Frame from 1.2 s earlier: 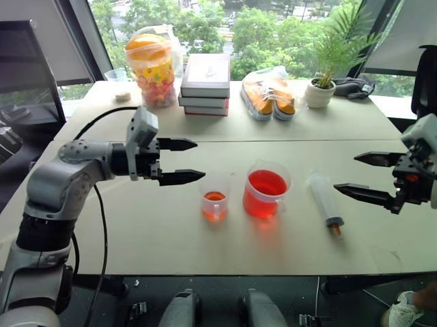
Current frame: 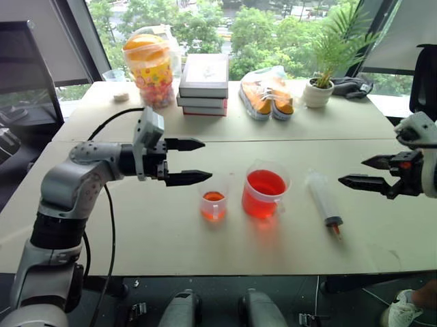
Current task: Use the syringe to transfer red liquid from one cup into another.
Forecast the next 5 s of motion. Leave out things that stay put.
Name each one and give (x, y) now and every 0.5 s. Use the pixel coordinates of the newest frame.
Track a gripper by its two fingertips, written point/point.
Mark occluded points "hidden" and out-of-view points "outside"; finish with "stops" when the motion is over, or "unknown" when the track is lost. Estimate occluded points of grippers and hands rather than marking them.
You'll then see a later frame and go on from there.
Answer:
large clear plastic syringe: (325, 201) (325, 201) (329, 202) (334, 170) (322, 110) (280, 131) (271, 153) (272, 154) (273, 153) stops
left gripper: (206, 144)/(212, 174) (208, 147)/(216, 176) (209, 148)/(218, 177) (209, 146)/(219, 175) (212, 138)/(219, 167) (222, 123)/(226, 153) (253, 110)/(255, 144) (279, 121)/(283, 152) (284, 119)/(287, 140) (289, 118)/(291, 128) (292, 115)/(293, 118)
right gripper: (361, 162)/(338, 179) (331, 176)/(318, 185) (312, 190)/(308, 195) (318, 156)/(312, 161) (319, 92)/(304, 99) (292, 113)/(267, 119) (281, 138)/(257, 145) (281, 139)/(258, 146) stops

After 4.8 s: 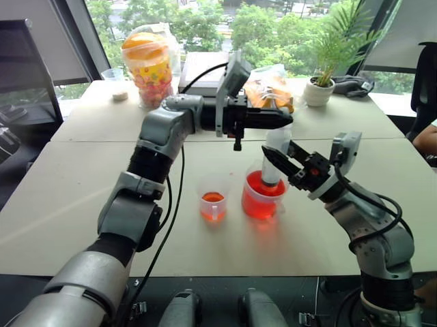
large clear plastic syringe: (276, 151) (276, 150) (277, 142) (270, 136) (226, 114) (220, 136) (216, 149) (214, 148) (213, 148) (212, 150) (217, 131)
left gripper: (292, 117)/(293, 121) (292, 111)/(294, 115) (282, 95)/(288, 123) (223, 95)/(229, 119) (187, 93)/(198, 114) (201, 92)/(210, 112) (214, 92)/(219, 111) (219, 100)/(221, 107) (217, 106)/(218, 109) (214, 109)/(215, 113) (195, 87)/(204, 110)
right gripper: (285, 139)/(262, 146) (284, 140)/(261, 148) (283, 131)/(260, 139) (279, 124)/(255, 134) (232, 101)/(210, 114) (225, 125)/(205, 138) (220, 138)/(202, 152) (218, 136)/(199, 149) (215, 133)/(197, 146) (214, 130)/(196, 144) (223, 111)/(202, 121)

